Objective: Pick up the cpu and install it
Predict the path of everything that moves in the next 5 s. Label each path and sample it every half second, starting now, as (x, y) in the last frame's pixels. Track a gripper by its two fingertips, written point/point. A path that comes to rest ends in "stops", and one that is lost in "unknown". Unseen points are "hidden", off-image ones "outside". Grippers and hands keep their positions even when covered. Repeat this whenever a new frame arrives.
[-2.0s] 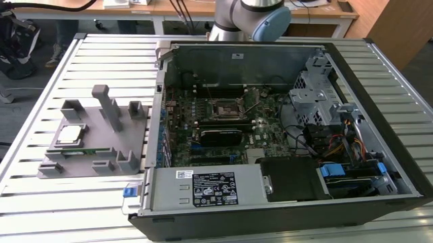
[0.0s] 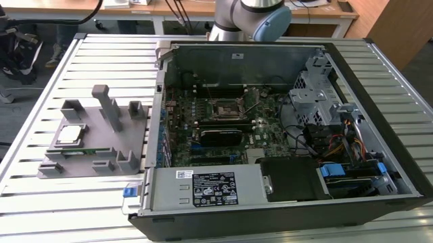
gripper: (34, 85)/(33, 85) (36, 88)/(35, 88) (44, 91)/(31, 91) (50, 92)/(27, 92) (56, 93)/(21, 93) (59, 95)/(21, 96) (61, 98)/(23, 99) (63, 100)/(25, 102) (63, 101)/(26, 103) (64, 103)/(28, 104) (66, 105)/(30, 106)

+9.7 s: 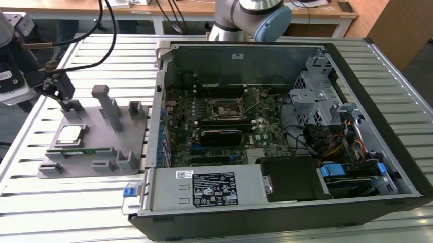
gripper: (69, 111)/(35, 112) (70, 112)/(35, 112) (71, 113)/(36, 113) (72, 114)/(38, 115) (74, 117)/(41, 117) (77, 119)/(44, 119) (79, 121)/(46, 122) (80, 124)/(48, 124) (82, 127)/(50, 127) (83, 129)/(51, 129) (83, 130)/(52, 131)

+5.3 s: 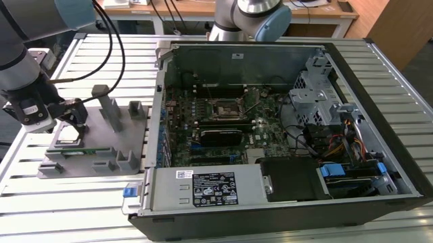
gripper: (83, 132)/(53, 132) (83, 133)/(55, 134) (82, 134)/(58, 134) stops

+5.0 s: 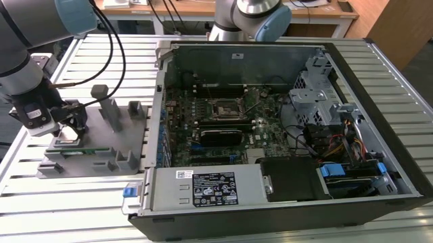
silver square CPU: (68, 134) (67, 133) (64, 129) (60, 124) (54, 118) (49, 112) (43, 105) (36, 97) (29, 89) (21, 79) (20, 75)
gripper: (82, 135)/(60, 135) (80, 135)/(62, 135) (77, 131)/(59, 131) (73, 125)/(54, 126) (69, 119)/(49, 119) (64, 113)/(43, 113) (59, 106)/(37, 106) (54, 98)/(31, 98) (48, 90)/(24, 90) (41, 81)/(17, 81) (40, 76)/(15, 76)

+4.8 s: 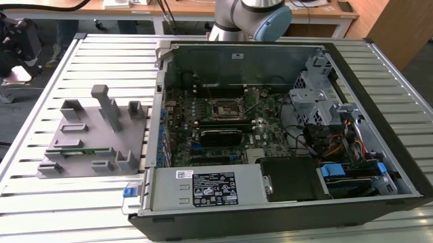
silver square CPU: (17, 75) (24, 75) (30, 74) (35, 73) (41, 71) (47, 68) (52, 67) (62, 66) (71, 65) (75, 64) (79, 63)
gripper: (39, 77)/(14, 76) (46, 76)/(21, 76) (51, 76)/(26, 76) (55, 76)/(31, 75) (62, 74)/(37, 73) (66, 70)/(42, 69) (71, 69)/(47, 68) (82, 69)/(58, 68) (90, 69)/(67, 68) (99, 68)/(76, 67) (103, 67)/(79, 66)

